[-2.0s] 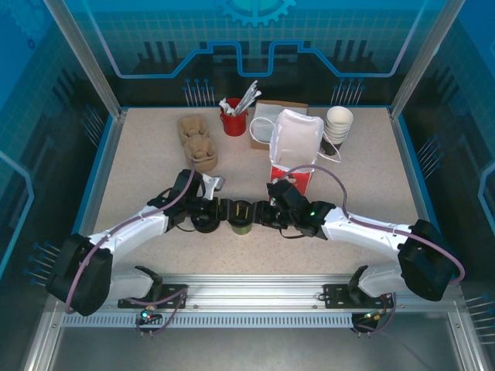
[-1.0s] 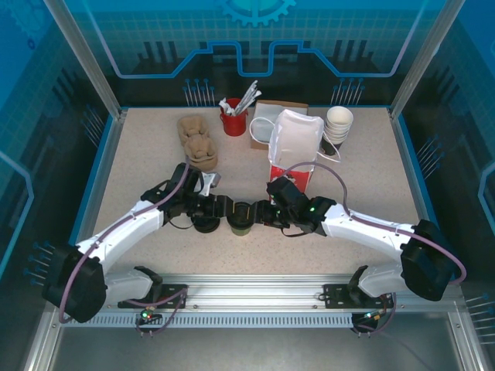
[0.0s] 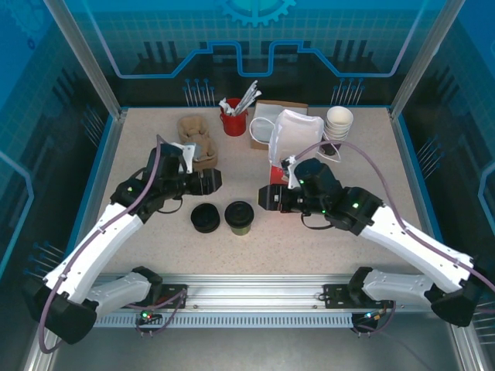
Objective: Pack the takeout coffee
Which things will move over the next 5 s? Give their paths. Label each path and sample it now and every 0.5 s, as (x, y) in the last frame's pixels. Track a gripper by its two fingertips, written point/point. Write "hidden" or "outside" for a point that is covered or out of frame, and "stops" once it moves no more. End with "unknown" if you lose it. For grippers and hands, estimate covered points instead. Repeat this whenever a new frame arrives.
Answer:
brown pulp cup carrier: (197, 141) (197, 141) (197, 141) (197, 141) (198, 141) (197, 130) (196, 114) (194, 97) (240, 101) (261, 108) (267, 112)
robot's left gripper: (200, 177)/(219, 177) (173, 158)/(189, 149) (182, 150)/(193, 142) (183, 150)/(194, 142) (186, 151)/(194, 145) (191, 147)/(192, 146) (190, 135)/(191, 135) (184, 113)/(184, 113) (225, 126)/(225, 126) (236, 128)/(236, 128) (240, 131)/(242, 132)
robot's right gripper: (259, 196)/(272, 196) (308, 168)/(320, 170) (311, 164)/(320, 167) (309, 163)/(318, 166) (309, 163)/(317, 166) (308, 162)/(317, 166) (308, 158)/(317, 161) (310, 141)/(317, 142) (286, 141)/(291, 137) (279, 145)/(282, 140) (279, 144)/(280, 144)

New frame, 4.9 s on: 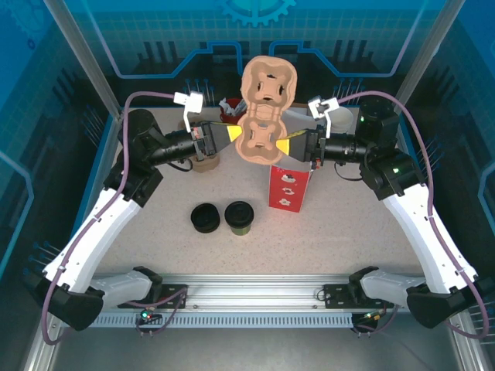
brown pulp cup carrier: (265, 110) (275, 121) (272, 150) (270, 164) (269, 166) (268, 166) (267, 164) (265, 161) (264, 158) (271, 158) (285, 159)
red and white paper bag: (294, 160) (294, 160) (294, 160) (294, 160) (294, 160) (294, 160) (294, 160) (295, 160) (295, 160) (299, 166) (304, 177)
robot's left gripper: (241, 129)/(241, 130) (233, 131)/(242, 140) (261, 143)/(269, 163) (264, 154)/(269, 172) (267, 158)/(270, 172) (268, 161)/(270, 171) (261, 154)/(265, 163) (257, 148)/(261, 158) (259, 149)/(263, 159) (265, 146)/(269, 156) (284, 150)/(288, 159)
robot's right gripper: (279, 143)/(279, 143) (291, 149)/(292, 149) (289, 175)/(290, 175) (286, 183)/(286, 183) (285, 183)/(286, 183) (286, 183)/(291, 183) (314, 157)/(327, 158) (310, 145)/(325, 148) (314, 149)/(320, 150) (322, 151)/(323, 151) (324, 160)/(325, 160)

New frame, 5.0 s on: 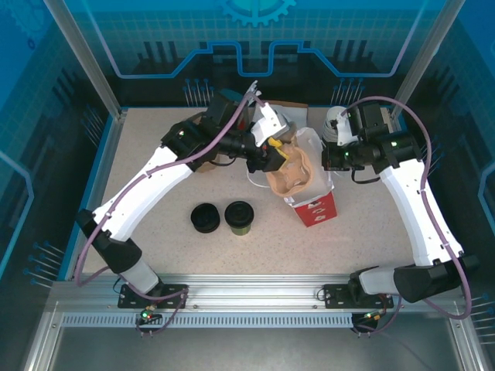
brown pulp cup carrier: (285, 159) (287, 166) (290, 174) (292, 180) (293, 184) (295, 187) (297, 189) (297, 190) (295, 190) (303, 192) (311, 191)
red and white paper bag: (304, 177) (300, 182) (296, 187) (294, 191) (295, 191) (297, 192) (299, 192) (298, 186) (299, 186) (304, 187) (309, 185)
robot's left gripper: (284, 150)/(288, 160) (292, 163)/(295, 171) (293, 168)/(296, 175) (290, 177)/(293, 184) (293, 184)/(296, 191) (296, 183)/(300, 191) (297, 174)/(304, 191) (288, 154)/(298, 175) (274, 157)/(287, 173) (289, 173)/(301, 183) (307, 189)/(317, 191)
robot's right gripper: (324, 161)/(325, 161) (320, 168)/(321, 168) (317, 172)/(318, 172) (314, 172)/(315, 173) (312, 177)/(312, 177) (313, 176)/(314, 176) (315, 175)/(315, 176) (318, 174)/(319, 174) (320, 180)/(320, 180) (326, 180)/(326, 180) (333, 180)/(333, 180)

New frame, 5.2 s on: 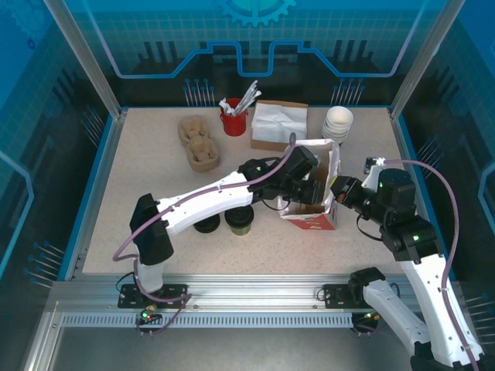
brown pulp cup carrier: (312, 189) (311, 191) (311, 191) (310, 192) (310, 193) (309, 194) (305, 198) (301, 201) stops
red and white paper bag: (310, 185) (308, 185) (306, 185) (304, 186) (303, 187) (301, 188) (297, 191) (293, 192) (295, 194) stops
robot's left gripper: (309, 194)/(319, 195) (307, 200)/(314, 201) (306, 207)/(313, 208) (307, 209)/(313, 210) (310, 212)/(318, 213) (300, 199)/(310, 199) (292, 201)/(303, 201) (293, 200)/(303, 200) (303, 209)/(313, 209) (302, 216)/(312, 216) (303, 213)/(314, 213)
robot's right gripper: (332, 180)/(333, 181) (328, 182)/(328, 182) (323, 183)/(323, 183) (320, 186)/(321, 186) (316, 186)/(317, 186) (318, 181)/(318, 181) (317, 178)/(317, 179) (311, 179)/(311, 179) (313, 182)/(313, 182) (316, 184)/(316, 185) (318, 184)/(319, 185)

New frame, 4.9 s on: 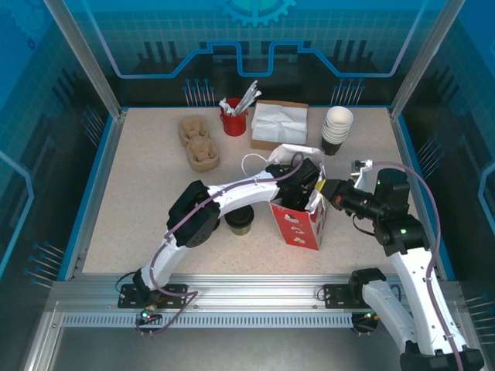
brown pulp cup carrier: (301, 206) (296, 195) (306, 180) (288, 185) (291, 189) (298, 192) (297, 196) (295, 200) stops
red and white paper bag: (299, 196) (298, 185) (301, 179) (296, 187) (295, 185) (295, 183) (296, 184) stops
robot's left gripper: (303, 215)/(313, 215) (302, 191)/(313, 190) (282, 175)/(293, 176) (258, 167)/(270, 169) (257, 167)/(270, 170) (232, 160)/(251, 163) (219, 174)/(240, 178) (216, 185)/(238, 188) (222, 204)/(248, 213) (224, 211)/(249, 220) (226, 211)/(249, 220)
robot's right gripper: (317, 185)/(318, 185) (324, 176)/(324, 176) (326, 172)/(326, 172) (318, 182)/(319, 181) (321, 177)/(322, 178) (316, 172)/(316, 173) (314, 168)/(318, 173) (331, 161)/(347, 167) (334, 152)/(351, 156) (333, 149)/(349, 152) (333, 148)/(348, 151)

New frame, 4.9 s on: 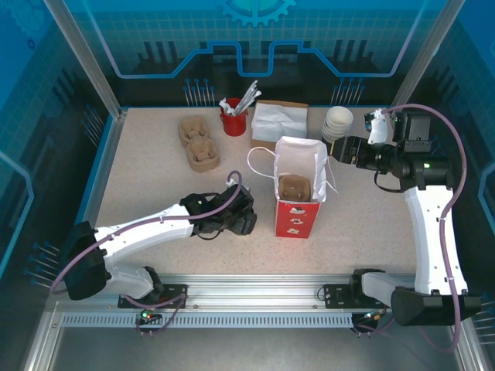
green coffee cup with black lid: (240, 218) (240, 218) (240, 217) (241, 217) (242, 216) (243, 215) (243, 213) (241, 205) (240, 199) (237, 194) (234, 187)
brown pulp cup carrier: (294, 202) (294, 202) (294, 202) (294, 202) (294, 202) (294, 202) (294, 202) (294, 202) (293, 201) (286, 192) (280, 193)
red and white paper bag: (299, 187) (299, 187) (299, 187) (299, 187) (299, 187) (299, 187) (299, 187) (299, 187) (300, 186) (291, 177) (282, 180)
robot's left gripper: (226, 212)/(249, 220) (228, 210)/(251, 218) (229, 209)/(250, 217) (230, 210)/(250, 217) (233, 209)/(252, 217) (234, 209)/(252, 216) (233, 204)/(251, 210) (229, 196)/(247, 202) (227, 190)/(246, 196) (221, 186)/(240, 192) (213, 179)/(233, 186)
robot's right gripper: (333, 148)/(348, 151) (334, 147)/(348, 151) (333, 147)/(347, 151) (331, 145)/(344, 148) (326, 134)/(337, 135) (322, 134)/(332, 132) (305, 136)/(313, 127) (300, 145)/(305, 136) (297, 145)/(298, 142) (291, 138)/(291, 138) (288, 140)/(288, 140)

